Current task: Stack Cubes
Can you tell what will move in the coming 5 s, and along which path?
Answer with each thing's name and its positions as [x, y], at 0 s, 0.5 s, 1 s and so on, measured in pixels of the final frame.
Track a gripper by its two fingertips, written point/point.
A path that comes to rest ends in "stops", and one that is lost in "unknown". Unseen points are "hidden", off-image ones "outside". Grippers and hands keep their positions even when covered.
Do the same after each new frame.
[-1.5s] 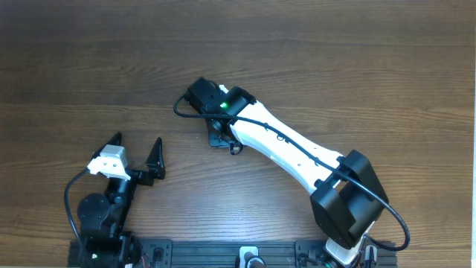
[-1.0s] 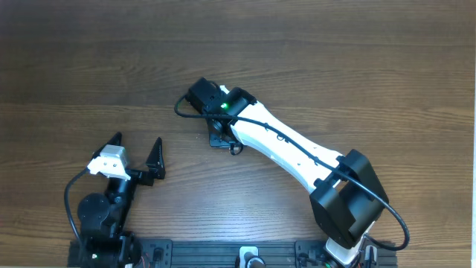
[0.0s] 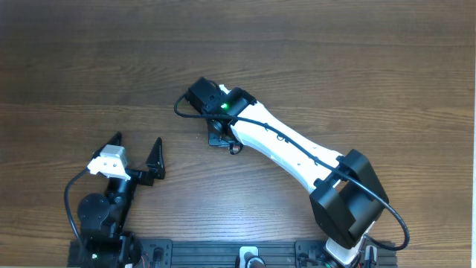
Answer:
robot's right gripper: [229, 136]/[235, 136] [230, 135]/[235, 135] [228, 136]/[238, 136] [216, 136]/[248, 134] [223, 123]/[261, 121] [254, 131]/[291, 133] [257, 145]/[289, 146] [263, 146]/[293, 148] [263, 146]/[290, 148] [267, 146]/[285, 147] [268, 145]/[282, 146]

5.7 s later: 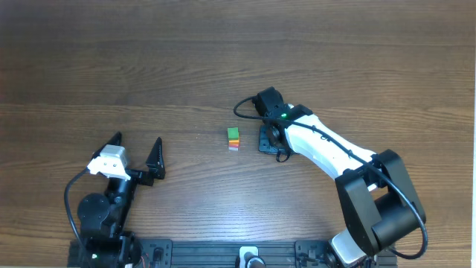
robot's right gripper: [271, 145]/[279, 145] [274, 146]/[278, 146] [254, 117]/[259, 116] [236, 123]/[241, 123] [230, 126]/[235, 126] stops

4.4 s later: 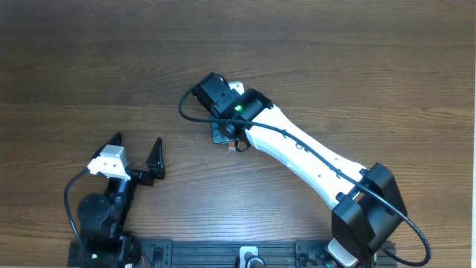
robot's right gripper: [228, 129]/[233, 129] [228, 129]/[233, 128] [230, 131]/[235, 130] [230, 131]/[234, 130] [224, 132]/[240, 130] [206, 122]/[242, 115] [295, 60]/[338, 61] [341, 100]/[385, 106] [337, 130]/[379, 134] [330, 137]/[369, 141] [330, 137]/[369, 141]

